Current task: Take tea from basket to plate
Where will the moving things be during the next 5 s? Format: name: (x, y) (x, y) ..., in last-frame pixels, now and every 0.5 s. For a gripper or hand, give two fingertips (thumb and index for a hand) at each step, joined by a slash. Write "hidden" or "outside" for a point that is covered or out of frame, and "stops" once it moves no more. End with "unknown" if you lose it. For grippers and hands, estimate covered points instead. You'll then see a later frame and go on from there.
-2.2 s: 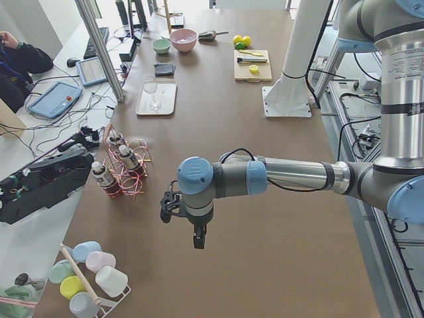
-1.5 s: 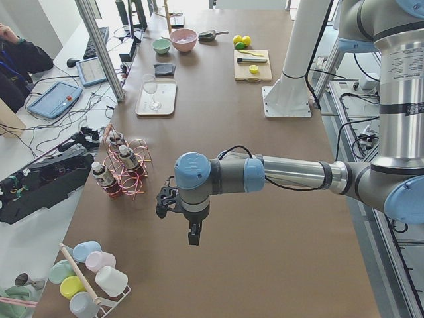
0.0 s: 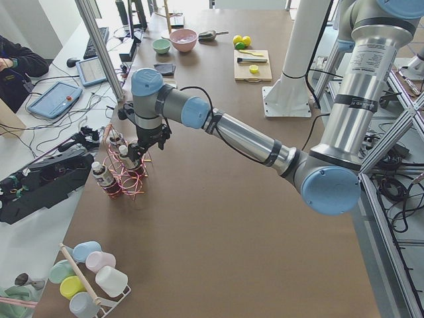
copper wire basket: (127, 164) (127, 164) (127, 164) (127, 164) (127, 164) (127, 164) (128, 162) (131, 159) (144, 147) (160, 131) (177, 116)
tea bottle with white cap: (121, 147) (121, 147) (121, 147) (121, 147) (121, 147) (121, 147) (120, 145) (119, 142) (132, 131) (149, 116) (166, 101)
tea bottle with white cap: (107, 180) (107, 180) (107, 180) (107, 180) (107, 180) (107, 180) (110, 178) (113, 175) (128, 162) (146, 145) (164, 129)
tea bottle with white cap: (132, 162) (132, 162) (132, 162) (132, 162) (132, 162) (132, 162) (134, 159) (136, 155) (150, 143) (167, 128) (185, 114)
left gripper: (134, 160)/(162, 148) (122, 141)/(149, 134) (110, 125)/(137, 122) (103, 127)/(131, 124) (96, 128)/(124, 127) (91, 131)/(119, 129) (96, 128)/(115, 127) (100, 125)/(110, 124) (120, 112)/(127, 111) (146, 94)/(153, 93) (171, 77)/(178, 76)
right gripper: outside outside outside outside outside (207, 15)/(207, 12) (206, 19)/(205, 16) (204, 23)/(203, 20) stops
hand on the right: (2, 64)/(0, 61) (2, 63)/(0, 60) (3, 62)/(0, 59) (3, 57)/(0, 52) (3, 51)/(1, 45) (3, 47)/(1, 42) (2, 43)/(0, 38) (0, 38)/(0, 32) (1, 35)/(0, 28) (1, 33)/(0, 25) (2, 31)/(0, 22)
hand on the left: (4, 61)/(8, 65) (4, 61)/(8, 65) (3, 60)/(8, 65) (4, 57)/(10, 61) (5, 54)/(12, 58) (5, 51)/(13, 55) outside outside outside outside outside

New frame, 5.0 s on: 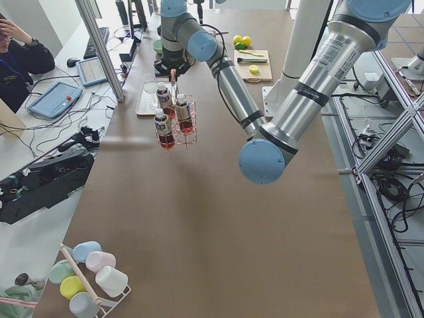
copper wire basket: (176, 117) (190, 107) (201, 98) (208, 90) (216, 82) (219, 80) stops
tea bottle with white cap: (166, 101) (177, 93) (187, 85) (196, 78) (204, 70) (207, 68) stops
tea bottle with white cap: (164, 129) (178, 119) (191, 110) (199, 102) (207, 93) (211, 91) stops
tea bottle with white cap: (184, 114) (197, 105) (207, 96) (214, 88) (222, 81) (225, 78) stops
left gripper: (170, 77)/(177, 77) (185, 68)/(191, 67) (196, 60)/(202, 59) (203, 54)/(209, 53) (211, 48)/(216, 47) (213, 48)/(218, 47) (213, 50)/(218, 50) stops
right gripper: (201, 25)/(201, 21) (201, 25)/(200, 21) (200, 25)/(199, 22) (199, 27)/(199, 24) (199, 29)/(199, 25) (197, 33)/(198, 29) (193, 39)/(198, 35) (190, 44)/(197, 40) (195, 50)/(201, 46) (200, 56)/(204, 52) (203, 57)/(207, 53)
hand on the right: (2, 31)/(0, 22) (4, 27)/(0, 18) (5, 24)/(1, 17) (7, 26)/(3, 19) (9, 27)/(6, 21) (10, 31)/(5, 26) (9, 36)/(2, 33) (9, 42)/(0, 40) stops

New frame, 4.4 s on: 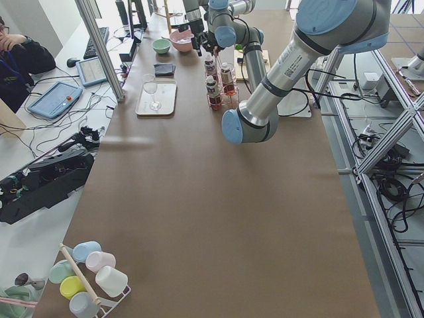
copper wire basket: (221, 81) (221, 81) (221, 81) (221, 81) (221, 81) (221, 81) (216, 83) (206, 86) (195, 98) (182, 114) (169, 130)
tea bottle with white cap: (211, 69) (211, 69) (211, 69) (210, 68) (207, 62) (202, 52) (188, 51) (170, 54) hidden hidden hidden
tea bottle with white cap: (213, 93) (213, 93) (213, 93) (213, 93) (213, 93) (213, 93) (208, 95) (199, 98) (186, 112) (172, 129) (158, 147)
tea bottle with white cap: (227, 79) (227, 79) (227, 79) (227, 79) (227, 79) (227, 79) (222, 81) (213, 85) (201, 96) (189, 112) (176, 127)
left gripper: (213, 53)/(219, 52) (213, 53)/(219, 52) (213, 53)/(219, 52) (213, 53)/(219, 52) (213, 53)/(219, 52) (213, 53)/(219, 52) (210, 54)/(215, 53) (204, 55)/(209, 55) (190, 67)/(196, 67) (173, 83)/(179, 82) (157, 99)/(163, 98)
right gripper: (199, 56)/(204, 52) (202, 57)/(207, 53) (205, 57)/(210, 54) (206, 56)/(211, 54) (203, 49)/(207, 47) (198, 36)/(202, 35) (183, 34)/(188, 33) (164, 38)/(169, 37) (157, 44)/(163, 43) (156, 50)/(161, 49) (155, 57)/(160, 56)

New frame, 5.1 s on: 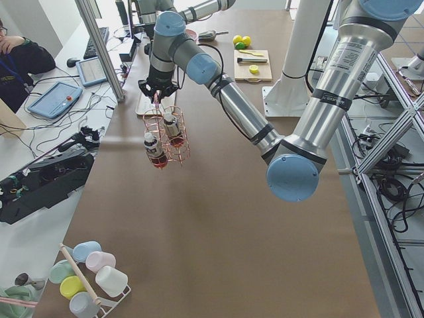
copper wire basket: (166, 134) (152, 144) (139, 154) (131, 160) (125, 164) stops
tea bottle with white cap: (155, 150) (137, 160) (120, 169) (111, 175) (104, 179) (106, 180) stops
tea bottle with white cap: (173, 130) (158, 141) (144, 151) (136, 157) (129, 162) stops
left gripper: (153, 102)/(160, 101) (136, 113)/(143, 112) (119, 124)/(126, 123) (109, 131)/(116, 130) (100, 138)/(108, 137) (101, 132)/(115, 134) (101, 126)/(123, 131) (107, 123)/(131, 128) (125, 127)/(136, 126) (142, 151)/(145, 145) (157, 198)/(159, 190)
right gripper: (154, 58)/(160, 57) (155, 60)/(160, 58) (156, 61)/(161, 59) (159, 57)/(164, 55) (162, 53)/(168, 50) (179, 43)/(182, 39) (196, 32)/(197, 28) (208, 24)/(207, 20) outside outside outside
hand on the right: (7, 41)/(0, 40) (7, 41)/(0, 40) (7, 41)/(0, 40) (7, 41)/(0, 40) (7, 42)/(0, 40) (7, 44)/(0, 42) (6, 47)/(0, 44) (5, 49)/(0, 46) (5, 50)/(0, 50) stops
hand on the left: (2, 38)/(9, 40) (2, 38)/(9, 40) (2, 38)/(9, 40) (2, 38)/(9, 40) (2, 38)/(9, 40) (2, 43)/(8, 45) (2, 48)/(8, 50) (2, 51)/(8, 54) outside outside outside

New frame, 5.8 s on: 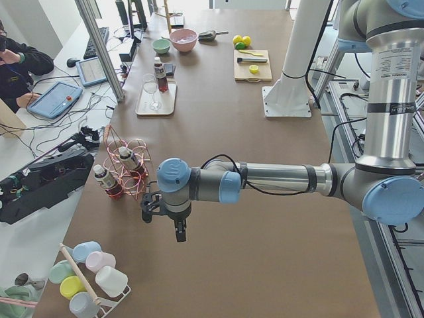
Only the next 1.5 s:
left gripper: (182, 242)/(181, 233) (182, 239)/(181, 229) (183, 235)/(182, 226) (183, 233)/(182, 224)

